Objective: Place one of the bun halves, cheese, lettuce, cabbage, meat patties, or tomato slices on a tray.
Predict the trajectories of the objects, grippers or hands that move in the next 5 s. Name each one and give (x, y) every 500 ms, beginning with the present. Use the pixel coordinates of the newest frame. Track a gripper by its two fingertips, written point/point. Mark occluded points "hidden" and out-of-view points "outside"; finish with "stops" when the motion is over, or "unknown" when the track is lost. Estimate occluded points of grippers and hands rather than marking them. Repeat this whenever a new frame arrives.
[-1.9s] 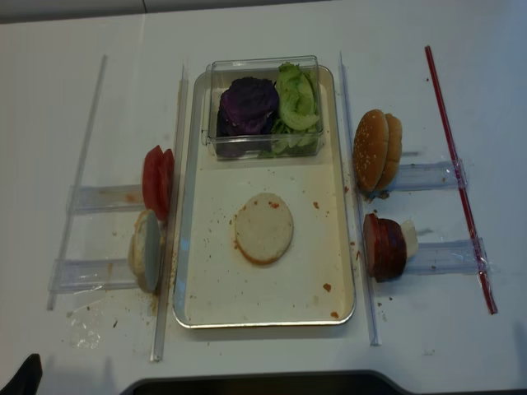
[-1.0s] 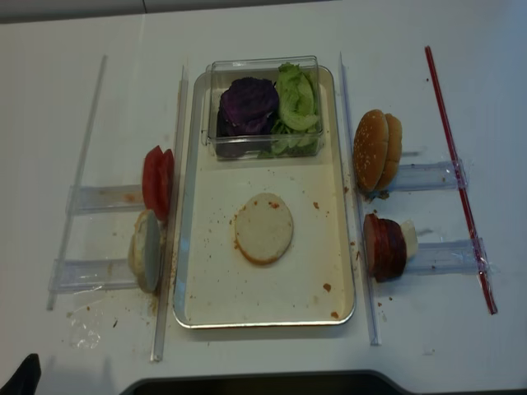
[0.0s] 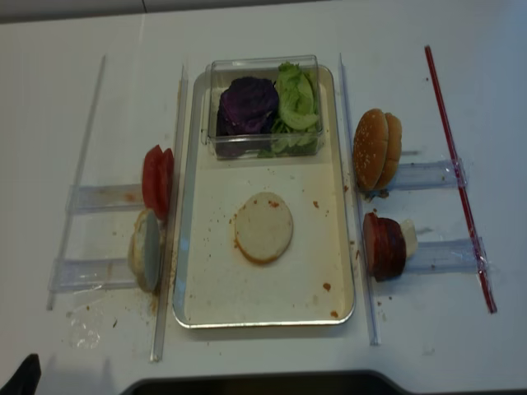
right gripper: outside outside outside (437, 39)/(444, 62) (377, 29)/(407, 33) (317, 26)/(363, 15) (284, 69)/(321, 57) (284, 98)/(312, 83) (286, 105)/(313, 88) (287, 111)/(313, 94) (288, 118)/(311, 101)

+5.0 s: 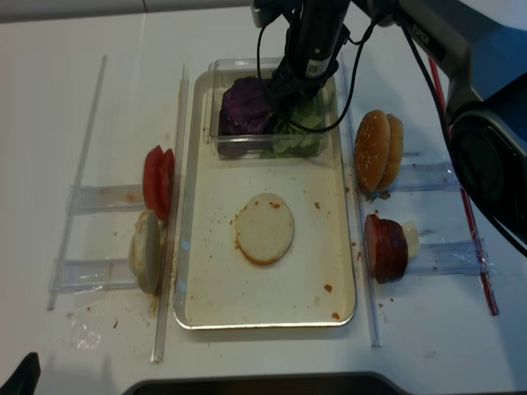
green lettuce leaf: (300, 100) (302, 102) (303, 103) (301, 81) (299, 43) (296, 69) (288, 144) (273, 180) (268, 194) (264, 216) (267, 221)
right gripper: (287, 118)/(311, 100) (292, 119)/(310, 107) (297, 118)/(306, 113) (297, 94)/(303, 91) (293, 61)/(298, 58) (290, 93)/(296, 90) (283, 171)/(289, 168) (270, 206)/(275, 203) (264, 220)/(270, 217) (263, 236)/(269, 233) (257, 240)/(272, 244)

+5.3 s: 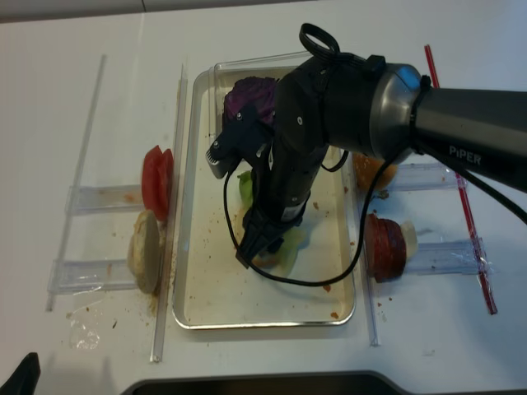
right gripper: (253, 241)/(274, 251) (245, 241)/(265, 246) (239, 239)/(260, 243) (231, 209)/(252, 210) (220, 146)/(239, 140) (238, 86)/(262, 73) (284, 38)/(319, 21) outside outside (503, 41)/(506, 79) outside

